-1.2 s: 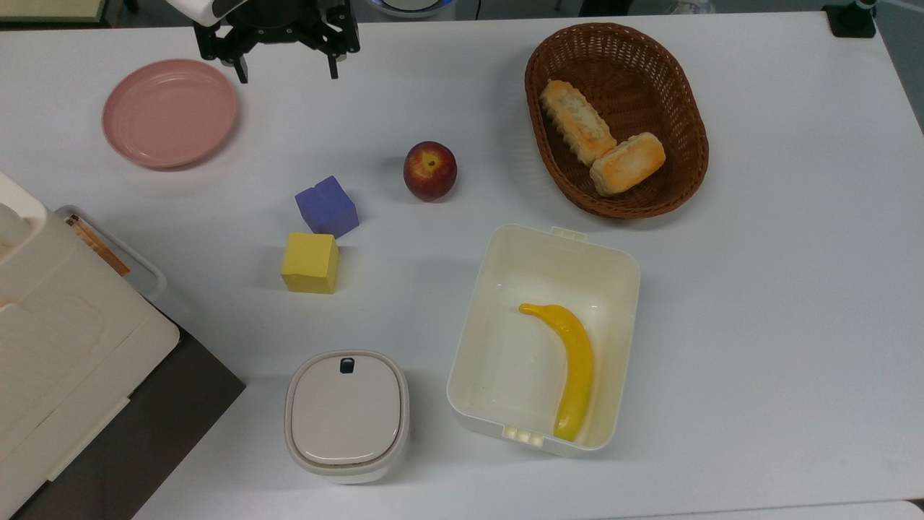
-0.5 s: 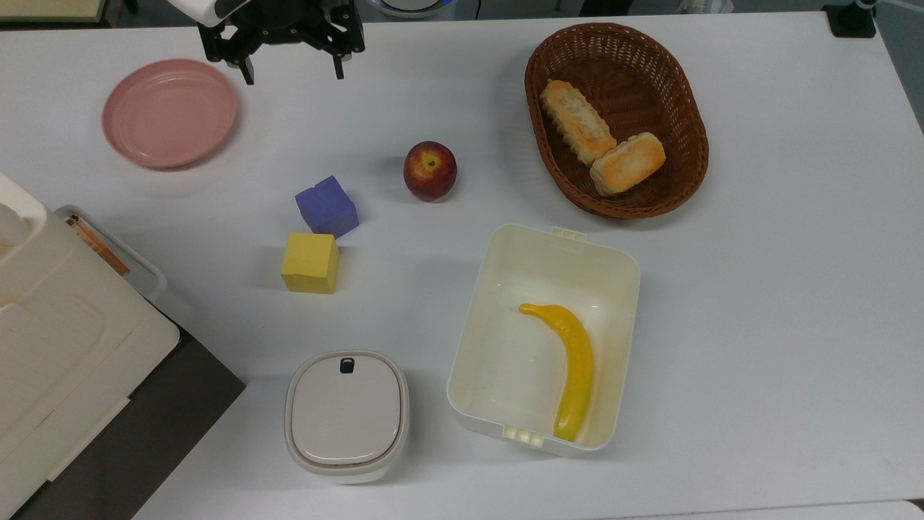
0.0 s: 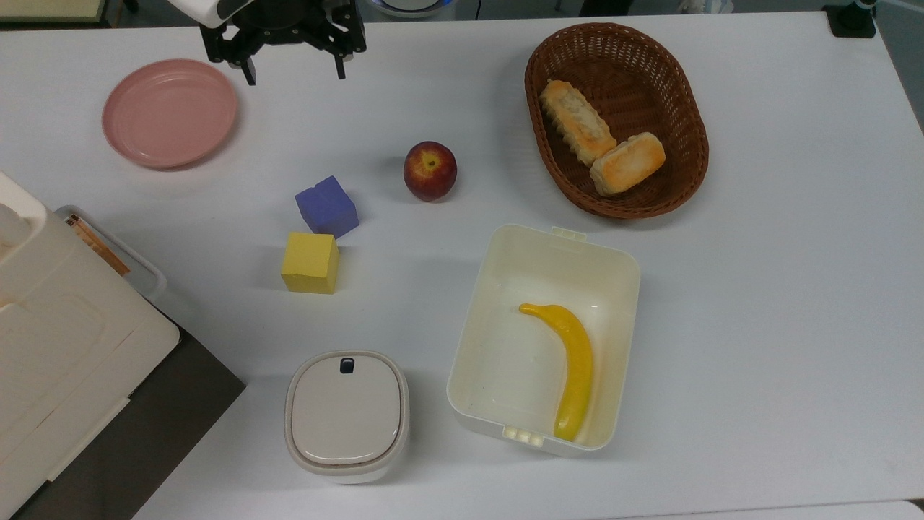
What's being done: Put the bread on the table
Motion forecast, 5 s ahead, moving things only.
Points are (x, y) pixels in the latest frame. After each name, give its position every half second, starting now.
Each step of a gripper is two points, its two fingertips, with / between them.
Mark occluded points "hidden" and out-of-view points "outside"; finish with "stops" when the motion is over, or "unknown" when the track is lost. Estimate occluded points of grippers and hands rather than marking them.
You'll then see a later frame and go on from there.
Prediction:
short golden bread roll: (628, 163) (628, 163) (628, 163) (628, 163) (628, 163) (628, 163) (628, 163) (630, 163) (632, 155) (613, 111) (491, 92)
gripper: (257, 80)/(339, 74) (272, 81)/(352, 72) (316, 86)/(393, 73) (420, 92)/(493, 83) (505, 99)/(574, 99) (571, 127)/(638, 137) (598, 153)/(655, 163) (605, 155)/(638, 161) (622, 156)/(625, 157) (598, 103)/(601, 103) (466, 79)/(469, 80)

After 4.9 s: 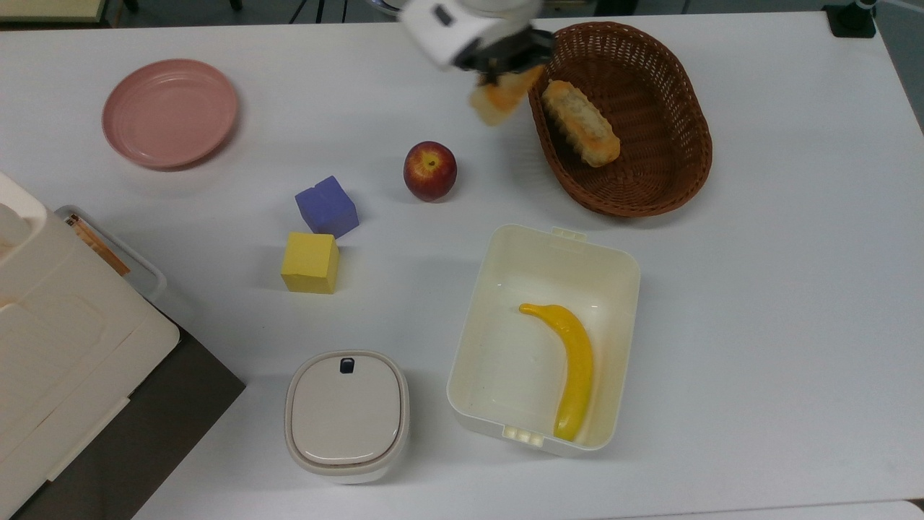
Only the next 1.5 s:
short golden bread roll: (507, 91) (398, 99) (313, 129) (309, 130)
gripper: (485, 79)/(489, 79) (382, 87)/(387, 87) (313, 83)/(379, 86) (280, 82)/(359, 84)

